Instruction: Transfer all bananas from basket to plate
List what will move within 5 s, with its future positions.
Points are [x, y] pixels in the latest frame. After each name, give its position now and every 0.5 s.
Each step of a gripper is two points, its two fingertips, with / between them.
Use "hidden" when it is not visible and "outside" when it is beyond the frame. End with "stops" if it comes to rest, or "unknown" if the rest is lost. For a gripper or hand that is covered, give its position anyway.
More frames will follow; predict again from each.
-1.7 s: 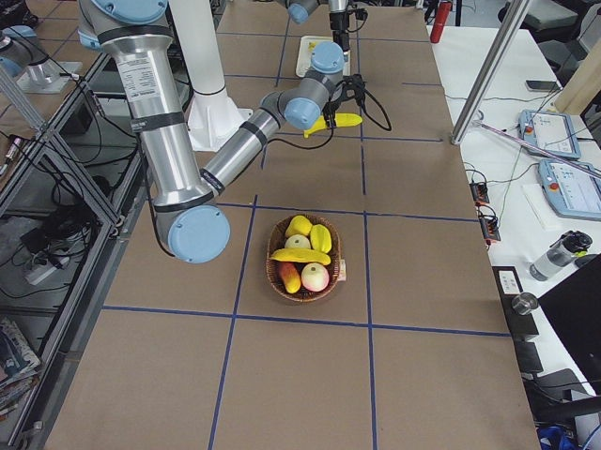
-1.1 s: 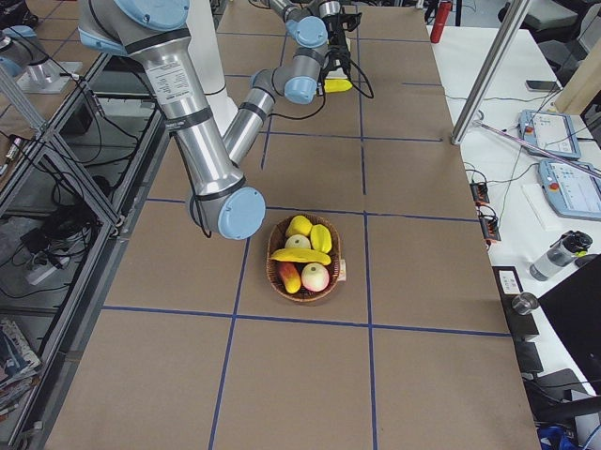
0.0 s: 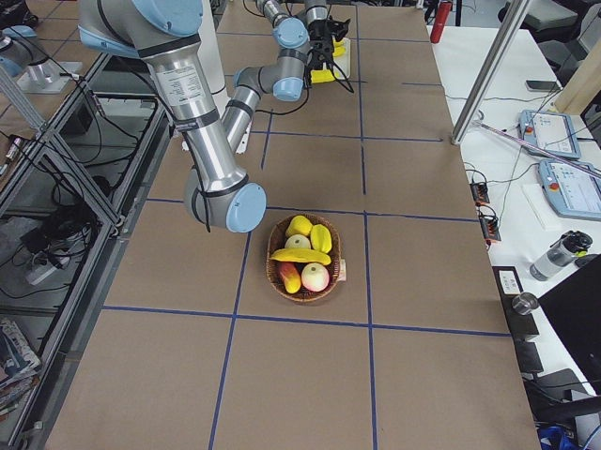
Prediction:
yellow banana: [324, 77] [323, 76] [322, 76] [324, 78] [326, 80] [327, 74] [327, 59] stops
robot's left gripper: [321, 81]/[329, 71] [315, 84]/[322, 76] [317, 83]/[320, 79] [320, 84]/[323, 81] [330, 89]/[333, 88] [333, 75]/[334, 77] [330, 60]/[332, 63] [330, 57]/[332, 61] [333, 55]/[335, 59] [337, 45]/[340, 56] [341, 37]/[345, 47]
robot's right gripper: [307, 74]/[309, 84] [307, 74]/[308, 83] [306, 73]/[308, 83] [303, 65]/[307, 85] [296, 72]/[299, 97] [294, 92]/[295, 116] [298, 103]/[298, 127] [299, 104]/[299, 128] [299, 105]/[299, 129] [301, 113]/[301, 136] [303, 146]/[304, 169]

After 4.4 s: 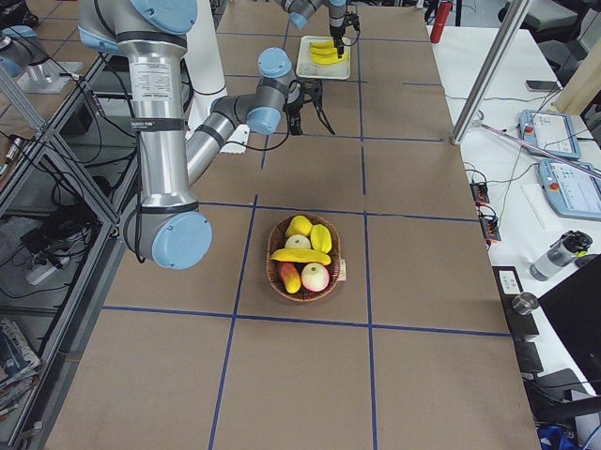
yellow banana: [300, 255] [300, 255] [300, 255] [300, 255] [300, 255] [302, 253] [312, 245] [321, 237] [342, 186] [355, 138] [344, 113]
robot's left gripper: [335, 50]/[338, 58] [341, 38]/[345, 49] [342, 37]/[348, 45] [339, 44]/[347, 51] [339, 45]/[346, 52] [339, 45]/[346, 52] [339, 45]/[346, 53] [339, 46]/[346, 54] [338, 50]/[344, 58] [338, 56]/[345, 62] [341, 68]/[350, 68]
robot's right gripper: [300, 108]/[300, 132] [303, 136]/[304, 160] [299, 181]/[300, 205] [293, 226]/[294, 251] [290, 245]/[290, 271] [291, 250]/[291, 268] [294, 250]/[294, 261] [308, 236]/[309, 248] [340, 182]/[343, 193] [346, 135]/[348, 146] [333, 106]/[335, 115]

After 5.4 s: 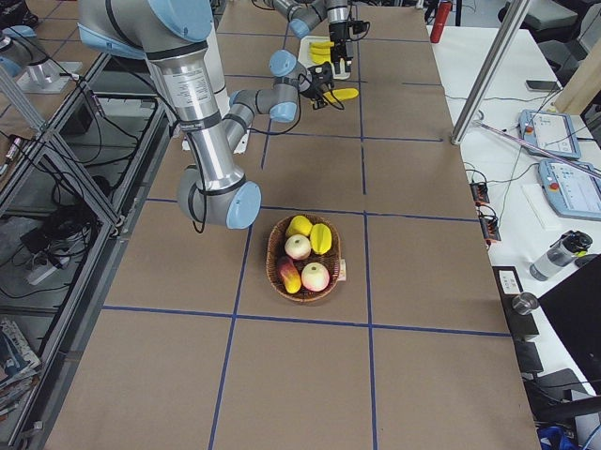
yellow banana: [336, 95] [333, 92] [330, 90] [329, 90] [328, 90] [330, 89] [332, 81] [334, 67] [330, 62] stops
robot's left gripper: [337, 76]/[347, 74] [340, 84]/[350, 82] [334, 91]/[343, 90] [330, 94]/[338, 94] [332, 96]/[335, 96] [333, 95]/[336, 95] [343, 89]/[346, 89] [345, 69]/[347, 71] [333, 62]/[335, 65] [332, 62]/[335, 65] [333, 52]/[338, 61]
robot's right gripper: [324, 96]/[326, 105] [319, 92]/[321, 101] [318, 90]/[319, 99] [317, 90]/[318, 99] [313, 89]/[315, 98] [307, 76]/[311, 97] [301, 75]/[304, 97] [299, 83]/[302, 105] [301, 86]/[303, 108] [302, 87]/[304, 108] [311, 100]/[312, 120]

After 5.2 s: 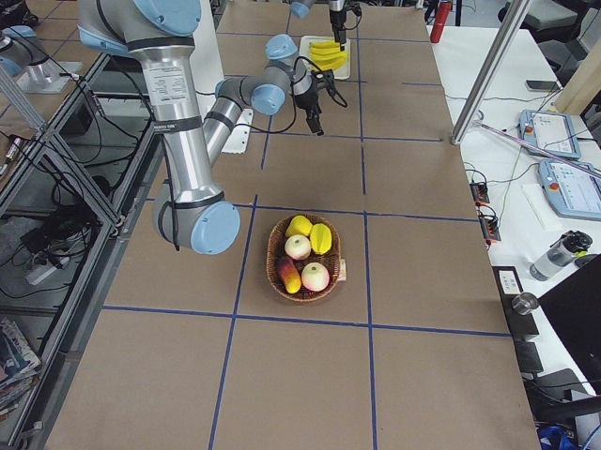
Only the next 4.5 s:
robot's left gripper: [336, 43]/[341, 51] [341, 18]/[342, 26] [337, 1]/[335, 9] outside/[328, 7] outside/[325, 7] outside/[326, 3] outside outside stops
robot's right gripper: [320, 117]/[322, 136] [339, 161]/[346, 183] [343, 220]/[355, 247] [332, 264]/[342, 295] [329, 275]/[337, 307] [329, 276]/[336, 308] [329, 277]/[336, 310] [326, 285]/[332, 318] [328, 288]/[333, 322] [331, 283]/[335, 317]

